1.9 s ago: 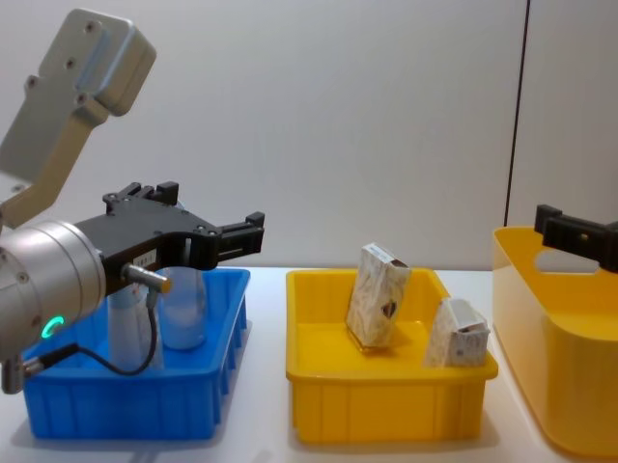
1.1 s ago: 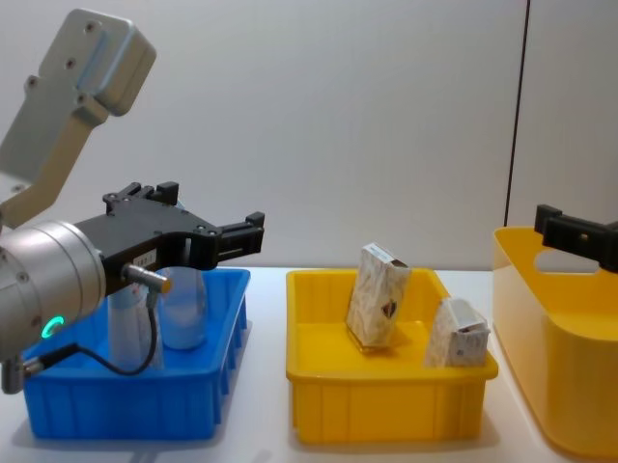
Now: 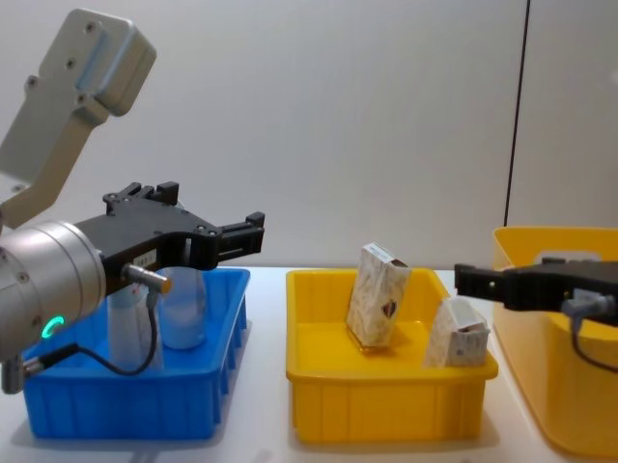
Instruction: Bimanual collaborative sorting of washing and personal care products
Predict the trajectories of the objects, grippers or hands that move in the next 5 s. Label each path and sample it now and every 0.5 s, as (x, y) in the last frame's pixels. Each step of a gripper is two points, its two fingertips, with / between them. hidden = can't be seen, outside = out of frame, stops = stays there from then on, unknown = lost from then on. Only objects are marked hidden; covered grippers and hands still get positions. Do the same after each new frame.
white patterned carton: (454, 354) (454, 354) (454, 354) (454, 354) (452, 354) (445, 353) (440, 352) (435, 340) (428, 320) (415, 268) (443, 220)
right gripper: (461, 279)/(547, 269) (433, 302)/(513, 299) (419, 308)/(496, 305) (412, 312)/(486, 308) (408, 320)/(478, 313) (415, 324)/(466, 317) (421, 326)/(457, 319) (415, 307)/(450, 301) (403, 278)/(440, 274) (389, 227)/(419, 220) (414, 181)/(441, 170)

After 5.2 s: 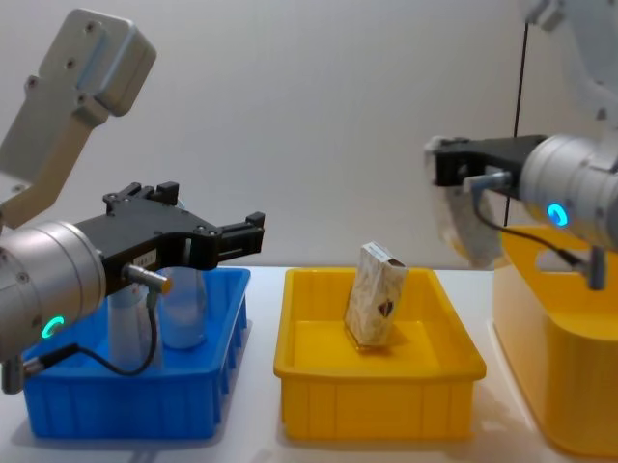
white patterned carton: (464, 203) (576, 195) (609, 233) (616, 289) (616, 333) hidden hidden hidden hidden hidden hidden
left gripper: (170, 194)/(257, 229) (170, 194)/(257, 229) (170, 194)/(257, 229) (170, 194)/(257, 229) (170, 194)/(257, 229) (144, 188)/(234, 221) (94, 191)/(189, 216) (73, 216)/(167, 234) (72, 249)/(161, 266) (76, 269)/(160, 288) (86, 282)/(164, 301)
right gripper: (434, 164)/(461, 151) (540, 155)/(567, 143) (590, 181)/(609, 174) (584, 186)/(616, 181) (564, 180)/(616, 175) (551, 163)/(616, 158) (546, 157)/(616, 152) stops

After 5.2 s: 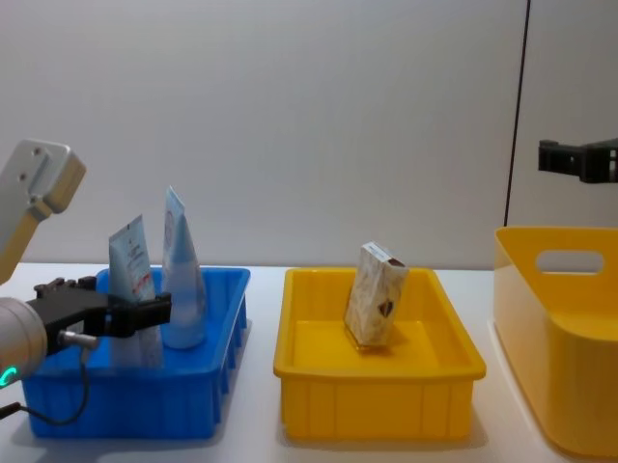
light blue cleanser tube: (134, 313) (115, 311) (102, 307) (104, 285) (119, 237) (177, 182) (246, 124) (292, 99) (324, 95) (356, 91) (359, 92)
left gripper: (90, 287)/(165, 306) (88, 299)/(142, 312) (83, 299)/(127, 309) (86, 275)/(127, 285) (104, 227)/(144, 238) (166, 174)/(204, 185) (238, 120)/(274, 130) (287, 96)/(321, 105) (320, 91)/(353, 99) (353, 87)/(385, 94) (356, 87)/(388, 94)
right gripper: (545, 155)/(616, 150) (545, 155)/(616, 150) (545, 155)/(616, 150) (545, 155)/(616, 150) (545, 155)/(616, 150) (545, 155)/(616, 150) (545, 155)/(616, 150) (530, 160)/(606, 151) (506, 167)/(585, 151) (482, 175)/(564, 151) (426, 190)/(498, 159)

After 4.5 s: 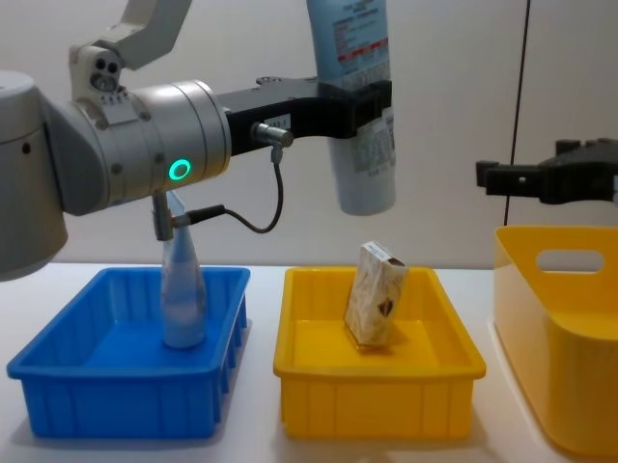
light blue cleanser tube: (356, 91) (359, 92) (359, 92) (359, 92) (359, 92) (359, 90) (380, 82) (416, 72) (456, 71) (515, 109) (575, 147)
left gripper: (353, 87)/(385, 94) (356, 87)/(388, 94) (356, 87)/(389, 94) (356, 87)/(389, 94) (356, 87)/(389, 94) (356, 86)/(389, 92) (350, 84)/(395, 94) (340, 82)/(405, 97) (332, 81)/(413, 99) stops
right gripper: (482, 175)/(564, 151) (426, 190)/(498, 159) (388, 196)/(457, 162) (354, 195)/(422, 161) (336, 191)/(391, 162) (332, 186)/(371, 164) (349, 175)/(384, 157) (378, 162)/(414, 145) (413, 158)/(451, 143) (477, 188)/(515, 176) (541, 219)/(580, 210)

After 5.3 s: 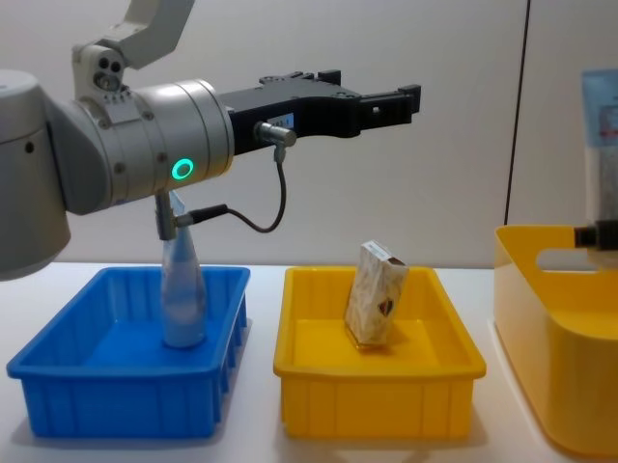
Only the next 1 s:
light blue cleanser tube: (610, 170) (610, 265) (589, 345)
right gripper: (579, 237)/(616, 230) (579, 257)/(616, 245) (572, 254)/(616, 241)

